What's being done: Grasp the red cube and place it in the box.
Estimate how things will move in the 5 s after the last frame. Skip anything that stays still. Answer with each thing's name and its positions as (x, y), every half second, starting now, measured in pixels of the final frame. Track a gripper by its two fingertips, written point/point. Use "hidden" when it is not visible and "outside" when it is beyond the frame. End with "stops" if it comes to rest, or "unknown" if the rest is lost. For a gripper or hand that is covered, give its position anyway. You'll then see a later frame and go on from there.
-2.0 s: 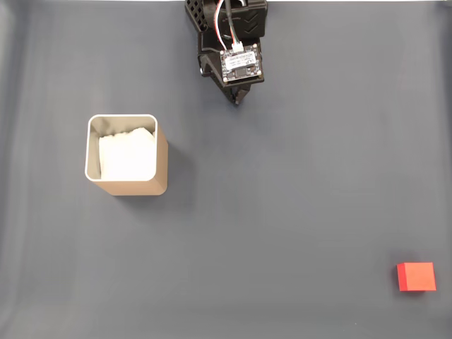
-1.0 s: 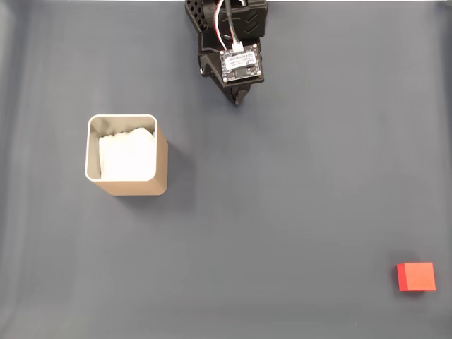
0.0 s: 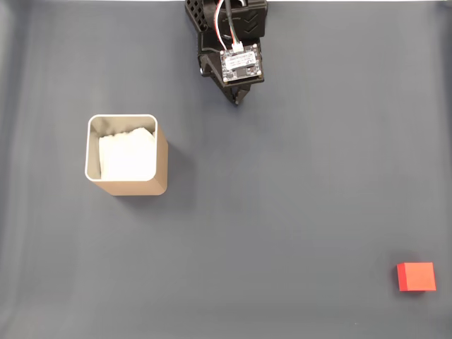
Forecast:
black robot gripper: (235, 105)/(238, 105) (235, 105)/(238, 105) (235, 105)/(238, 105) (233, 110)/(236, 111) (231, 120)/(235, 120) (263, 144)/(269, 143) (315, 165)/(322, 163) (343, 194)/(353, 190) (367, 227)/(386, 220) (369, 257)/(410, 246) (374, 273)/(422, 257)

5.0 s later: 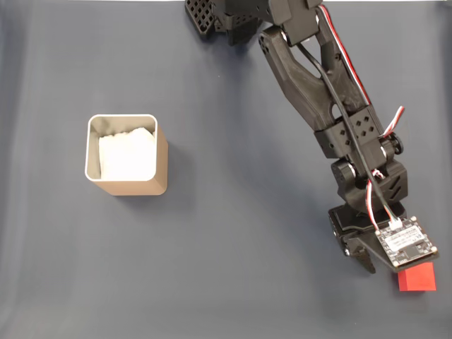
red cube: (416, 277) (416, 277) (416, 277) (416, 277) (416, 277) (412, 280) (411, 277) (410, 273) (408, 244) (416, 214) (419, 186)
black robot gripper: (374, 273)/(422, 257) (381, 281)/(433, 263) (389, 289)/(444, 268) (395, 295)/(450, 272) (395, 297)/(449, 275) (395, 296)/(439, 279) (394, 289)/(433, 272) (393, 281)/(428, 264) (391, 249)/(422, 233) (397, 222)/(429, 203) (394, 198)/(432, 177)

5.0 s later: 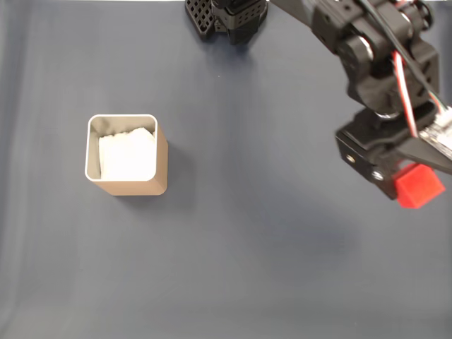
red cube: (419, 186) (344, 169) (267, 158) (202, 149) (154, 145) (113, 143) (103, 143) (98, 136) (97, 135) (97, 132) (125, 148)
black robot gripper: (394, 198)/(432, 177) (321, 178)/(362, 162) (247, 164)/(288, 160) (185, 153)/(225, 159) (140, 145)/(177, 159) (102, 139)/(137, 159) (94, 140)/(127, 161) (90, 133)/(121, 155) (89, 132)/(120, 155) (90, 129)/(121, 152) (93, 129)/(145, 159)

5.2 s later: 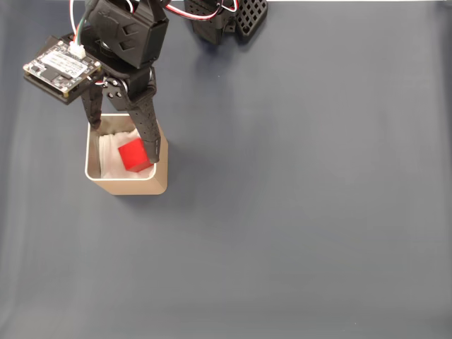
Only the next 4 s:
black robot gripper: (95, 129)/(155, 162) (96, 131)/(149, 162) (98, 134)/(144, 162) (139, 133)/(171, 152) (179, 131)/(198, 141) (220, 130)/(225, 131) (225, 111)/(228, 112) (226, 105)/(229, 105) (229, 105)/(232, 105)

